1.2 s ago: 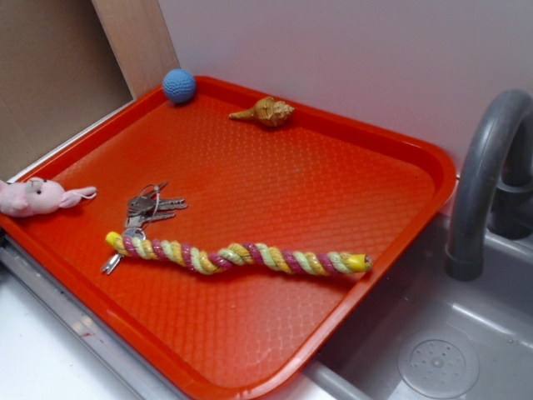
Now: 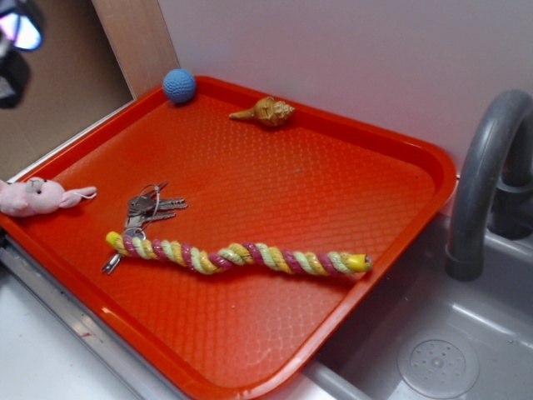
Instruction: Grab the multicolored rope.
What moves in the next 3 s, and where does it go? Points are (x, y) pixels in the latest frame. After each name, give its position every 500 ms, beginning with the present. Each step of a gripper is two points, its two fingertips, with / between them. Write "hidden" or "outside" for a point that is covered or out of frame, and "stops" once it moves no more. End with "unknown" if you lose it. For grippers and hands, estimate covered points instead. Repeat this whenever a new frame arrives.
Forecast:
multicolored twisted rope: (237, 256) (237, 256) (237, 256) (237, 256) (237, 256) (239, 258) (231, 204)
robot's right gripper: (47, 47)/(38, 88) (136, 102)/(122, 149) (163, 171)/(141, 221) (171, 219)/(153, 268) (187, 238)/(165, 288) (186, 254)/(173, 282) (177, 182)/(175, 200)

